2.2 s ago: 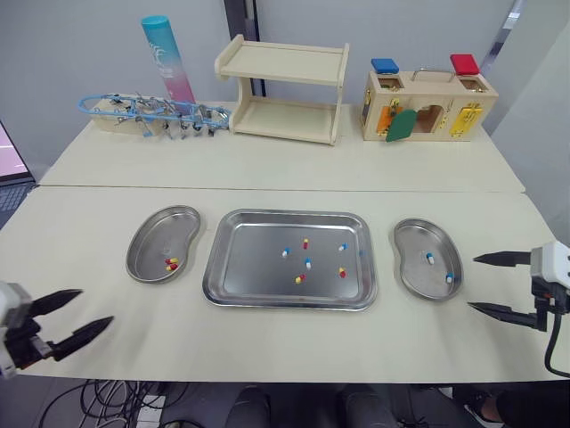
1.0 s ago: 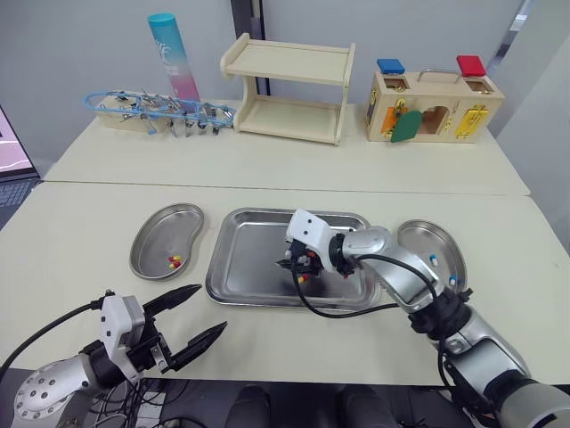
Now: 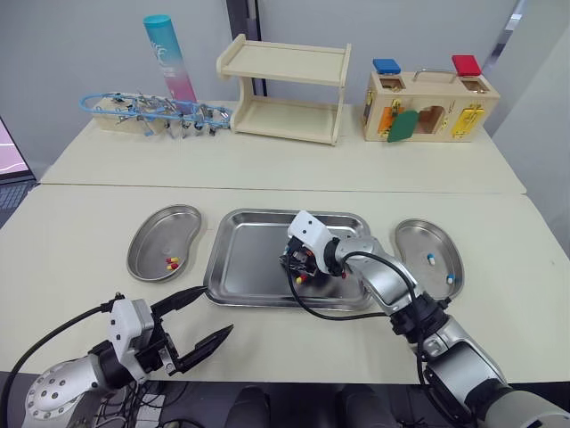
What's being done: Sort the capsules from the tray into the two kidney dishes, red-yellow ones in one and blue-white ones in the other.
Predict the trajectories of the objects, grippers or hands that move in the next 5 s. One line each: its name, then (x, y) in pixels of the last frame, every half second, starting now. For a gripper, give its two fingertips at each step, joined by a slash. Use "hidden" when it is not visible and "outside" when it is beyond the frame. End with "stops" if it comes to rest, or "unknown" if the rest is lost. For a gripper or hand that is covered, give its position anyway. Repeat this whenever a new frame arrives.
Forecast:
blue-white capsule: (287, 252) (284, 252) (303, 248) (354, 249) (438, 265) (441, 283) (439, 287) (439, 287) (439, 287) (439, 287) hidden
left gripper: (208, 287)/(234, 325) (210, 286)/(235, 324) (223, 284)/(244, 327) (245, 285)/(261, 336) (280, 288)/(287, 350) (267, 268)/(279, 320) (134, 302)/(163, 332) (46, 320)/(85, 338) (67, 294)/(101, 312) (119, 287)/(147, 312) (232, 260)/(246, 293)
right gripper: (286, 251)/(281, 259) (284, 251)/(281, 258) (303, 245)/(299, 254) (351, 245)/(348, 255) (435, 259)/(430, 271) (451, 245)/(438, 277) (470, 266)/(460, 305) (493, 285)/(485, 327) (515, 287)/(505, 327) (465, 283)/(455, 325) (391, 280)/(377, 326)

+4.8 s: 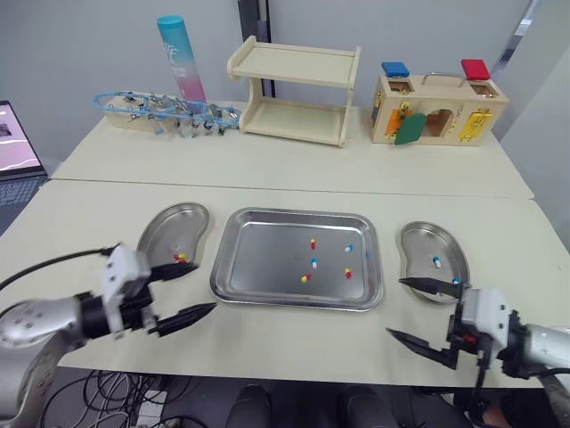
red-yellow capsule: (301, 279) (301, 279) (301, 279) (302, 279) hidden hidden hidden (160, 243) stops
left gripper: (199, 266)/(217, 304) (281, 252)/(289, 276) (297, 265)/(307, 289) (301, 270)/(309, 287) (271, 261)/(276, 271) (217, 242)/(223, 248) (164, 223)/(169, 226) (149, 217)/(169, 223) (91, 250)/(119, 257) (56, 297)/(94, 310) (83, 308)/(116, 331)
right gripper: (398, 280)/(386, 328) (380, 280)/(364, 324) (376, 282)/(359, 324) (374, 283)/(356, 325) (363, 280)/(347, 323) (347, 275)/(334, 320) (331, 269)/(321, 317) (328, 271)/(320, 318) (374, 265)/(363, 311) (477, 275)/(463, 312) (498, 277)/(485, 311)

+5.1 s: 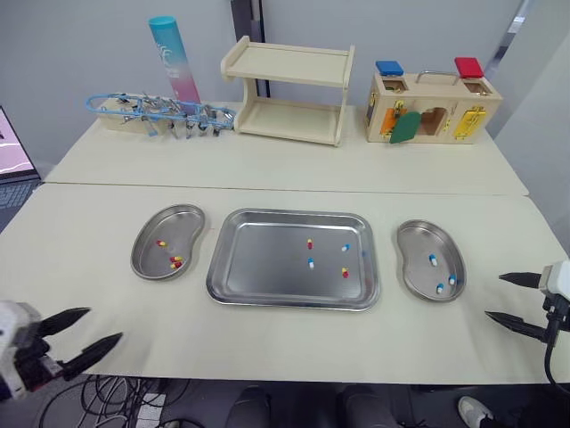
blue-white capsule: (310, 263) (310, 263) (310, 263) (310, 263) (310, 263) (308, 265) (340, 268) (428, 266) (443, 265) stops
left gripper: (91, 309)/(123, 333) (195, 302)/(214, 344) (216, 293)/(233, 337) (219, 293)/(236, 337) (221, 292)/(238, 338) (224, 291)/(241, 338) (238, 288)/(252, 336) (265, 280)/(275, 333) (202, 269)/(225, 306) (152, 263)/(186, 287) (158, 263)/(190, 290)
right gripper: (498, 276)/(484, 311) (515, 277)/(497, 310) (392, 250)/(383, 293) (360, 254)/(353, 284) (328, 258)/(323, 275) (309, 262)/(305, 270) (343, 265)/(340, 272) (431, 264)/(428, 270) (454, 269)/(442, 293) (449, 272)/(430, 310) (426, 271)/(409, 310)

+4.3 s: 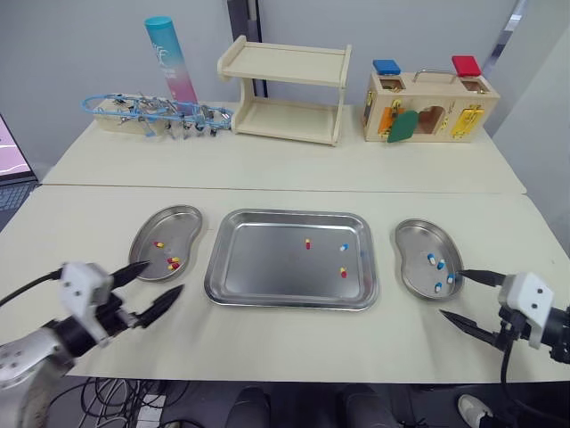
left gripper: (150, 262)/(184, 285) (156, 263)/(188, 289) (162, 264)/(193, 292) (167, 265)/(197, 295) (239, 245)/(257, 270) (300, 230)/(308, 251) (314, 235)/(320, 253) (302, 237)/(305, 245) (233, 217)/(238, 224) (164, 222)/(172, 225) (115, 230)/(136, 236)
right gripper: (458, 272)/(439, 309) (435, 271)/(417, 310) (412, 271)/(396, 311) (389, 270)/(374, 311) (382, 271)/(362, 308) (374, 271)/(351, 307) (373, 273)/(349, 308) (369, 270)/(346, 306) (348, 258)/(330, 298) (320, 256)/(307, 298) (333, 255)/(321, 298)

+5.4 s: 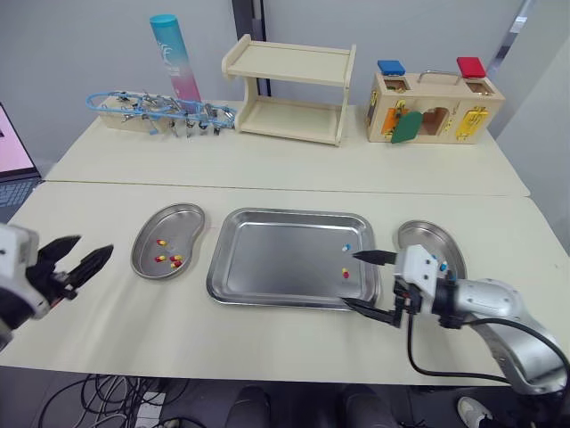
left gripper: (80, 236)/(113, 245) (37, 313)/(80, 323) (38, 321)/(82, 331) (145, 296)/(175, 312) (251, 270)/(268, 294) (333, 255)/(343, 281) (343, 262)/(351, 281) (349, 266)/(354, 279) (304, 250)/(309, 258) (205, 225)/(212, 228) (139, 227)/(155, 230)
right gripper: (352, 255)/(339, 297) (468, 286)/(456, 325) (477, 292)/(466, 330) (446, 289)/(430, 326) (414, 286)/(395, 323) (393, 280)/(371, 316) (392, 279)/(368, 315) (388, 278)/(365, 314) (370, 270)/(351, 309) (343, 259)/(329, 302) (340, 257)/(329, 300)

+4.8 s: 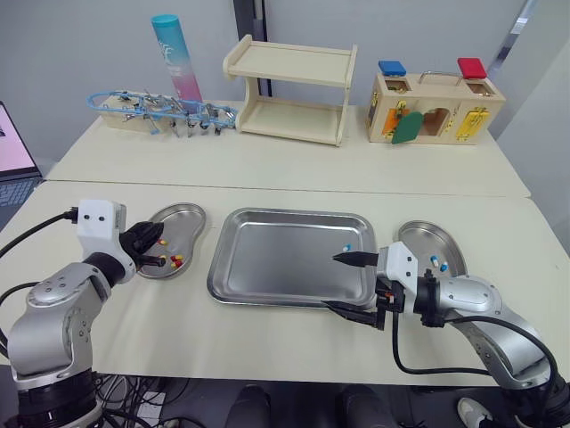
left gripper: (155, 223)/(164, 224) (115, 233)/(142, 239) (69, 264)/(111, 275) (56, 313)/(96, 329) (134, 312)/(161, 344) (225, 304)/(239, 352) (234, 300)/(250, 347) (243, 297)/(261, 342) (255, 291)/(271, 338) (267, 284)/(281, 335) (279, 278)/(290, 333)
right gripper: (332, 258)/(322, 301) (352, 256)/(340, 299) (396, 252)/(383, 293) (480, 266)/(468, 303) (458, 252)/(451, 292) (414, 231)/(412, 275) (383, 236)/(381, 264) (352, 242)/(349, 254) (369, 246)/(367, 254) (399, 249)/(397, 256) (425, 252)/(422, 261)

